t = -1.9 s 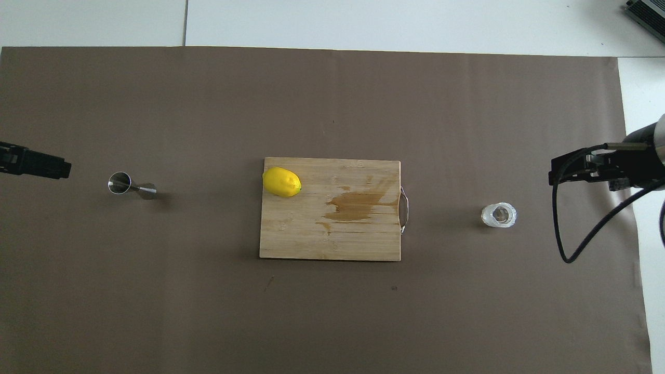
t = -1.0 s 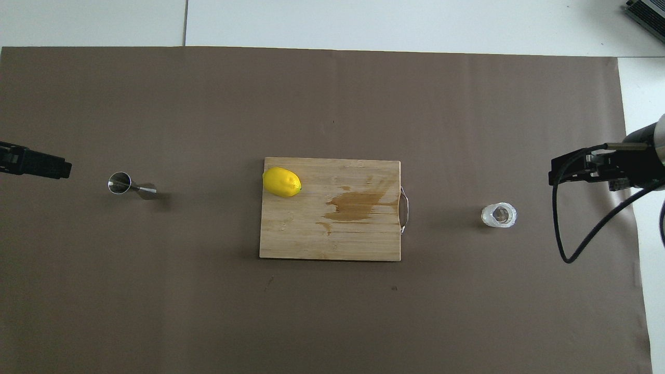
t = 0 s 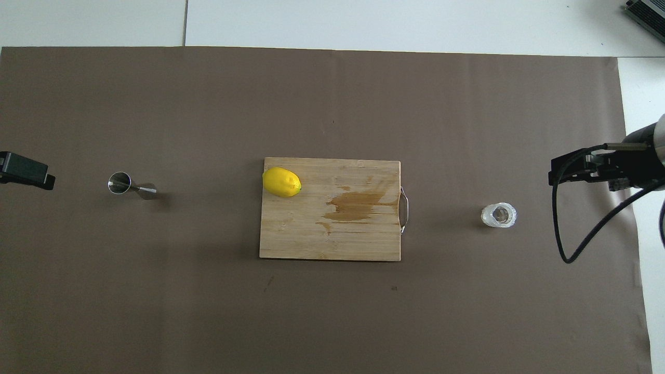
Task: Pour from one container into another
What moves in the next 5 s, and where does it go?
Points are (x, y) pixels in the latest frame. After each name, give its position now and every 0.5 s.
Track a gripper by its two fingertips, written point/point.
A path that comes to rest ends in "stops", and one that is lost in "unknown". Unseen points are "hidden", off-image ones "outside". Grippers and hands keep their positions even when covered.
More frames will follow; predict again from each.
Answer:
robot's left gripper: (46, 182)/outside outside outside (3, 190)/outside (21, 183)/outside (50, 170)/(39, 210) (76, 166)/(71, 207) (98, 169)/(96, 208) (110, 164)/(108, 202) (116, 160)/(116, 198) (119, 160)/(119, 198)

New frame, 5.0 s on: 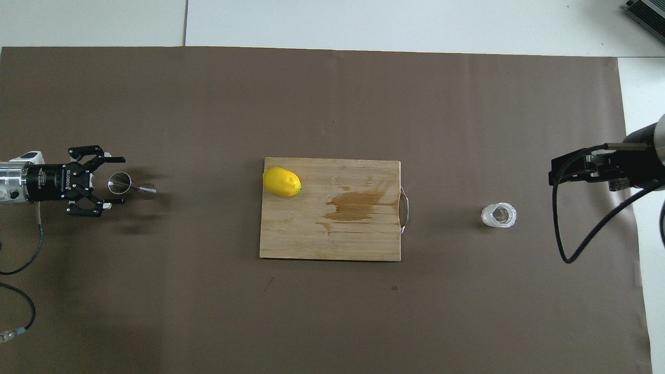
steel jigger: (131, 186) (131, 186) (131, 186) (131, 186) (131, 186) (129, 185) (129, 182) (134, 169) (168, 167) (227, 167) (267, 169)
robot's left gripper: (119, 160)/(119, 198) (123, 162)/(123, 201) (123, 163)/(123, 201) (125, 166)/(125, 198) (127, 170)/(127, 195) (128, 173)/(128, 191) (127, 170)/(128, 189) (132, 157)/(133, 176) (167, 153)/(168, 173) (230, 152)/(234, 172) (267, 154)/(272, 173)

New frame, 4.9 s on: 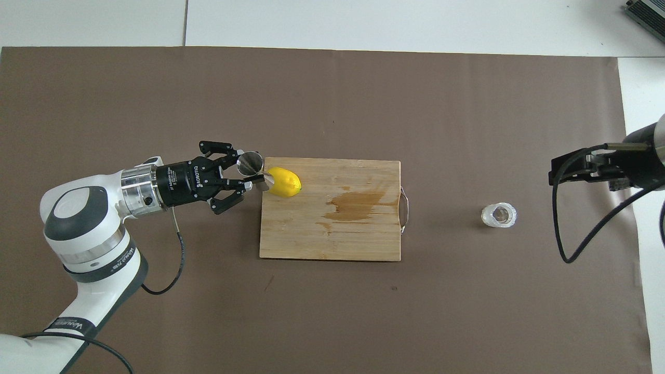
steel jigger: (255, 168) (299, 172) (323, 183) (340, 192) (344, 197) (344, 199) (344, 199) (344, 201) (344, 205) (342, 204) (338, 202)
robot's left gripper: (255, 154)/(260, 173) (299, 156)/(307, 174) (328, 169)/(338, 187) (338, 179)/(348, 195) (342, 184)/(351, 200) (342, 185)/(351, 201) (342, 186)/(351, 202) (339, 185)/(351, 205) (331, 180)/(350, 213) (324, 176)/(344, 209) (310, 174)/(329, 208)

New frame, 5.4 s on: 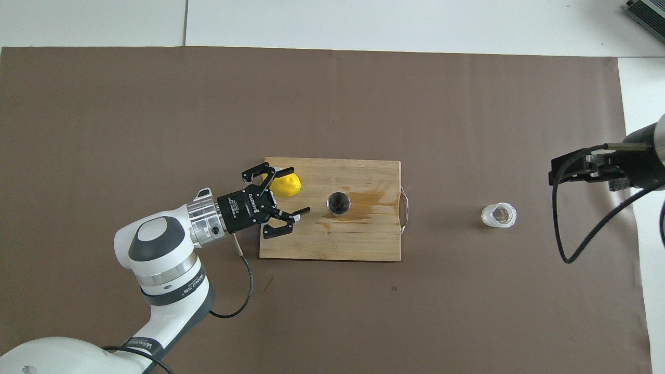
robot's left gripper: (291, 168)/(306, 204) (237, 170)/(244, 210) (188, 162)/(187, 204) (157, 152)/(148, 197) (113, 133)/(92, 177) (95, 130)/(58, 160) (77, 128)/(28, 139) (106, 136)/(50, 131) (54, 150)/outside (57, 167)/outside (57, 167)/outside
robot's right gripper: (610, 184)/(553, 179) (610, 184)/(553, 179) (610, 187)/(553, 184) (580, 195)/(536, 214) (556, 195)/(537, 233) (539, 194)/(532, 232) (528, 201)/(526, 239) (515, 203)/(515, 240) (508, 205)/(509, 241) (502, 207)/(504, 243) (499, 207)/(501, 243)

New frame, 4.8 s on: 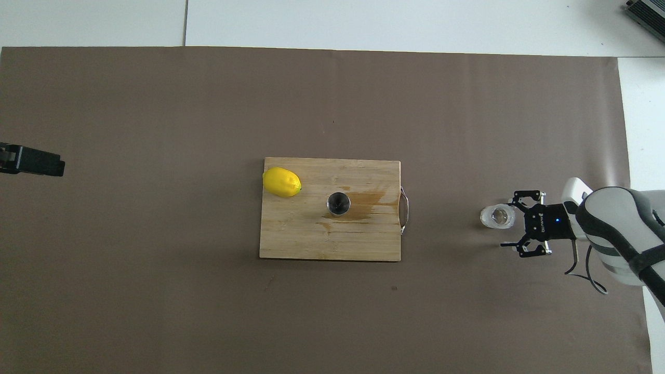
small clear glass: (498, 216) (497, 216) (497, 216) (497, 217) (496, 219) (482, 210) (454, 194) (421, 181) (381, 183) (364, 189) (359, 194)
robot's left gripper: (55, 167)/outside (61, 169)/outside (66, 178)/(4, 171) (62, 180)/outside stops
robot's right gripper: (500, 208)/(503, 244) (496, 204)/(498, 240) (494, 204)/(496, 240) (493, 205)/(495, 240) (490, 209)/(490, 233) (478, 203)/(478, 222) (452, 187)/(452, 207) (420, 175)/(418, 196) (386, 178)/(383, 199) (372, 181)/(370, 203) (367, 185)/(366, 207)

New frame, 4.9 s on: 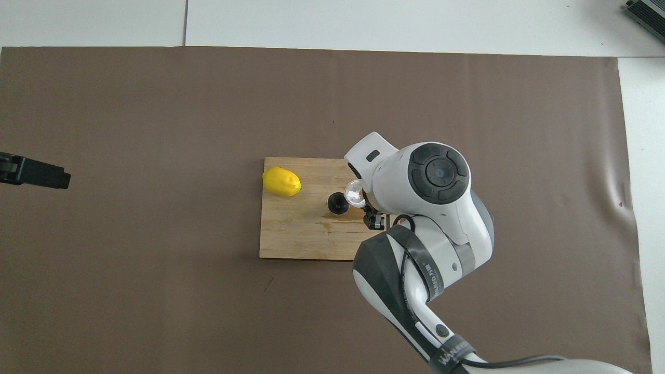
robot's right gripper: (368, 184)/(367, 206) (368, 186)/(369, 209) (368, 183)/(371, 206) (359, 179)/(365, 201) (356, 176)/(363, 197) (359, 174)/(367, 195) (360, 177)/(368, 198) (357, 178)/(367, 198) (357, 177)/(367, 198) (362, 179)/(370, 200) (362, 182)/(369, 204)

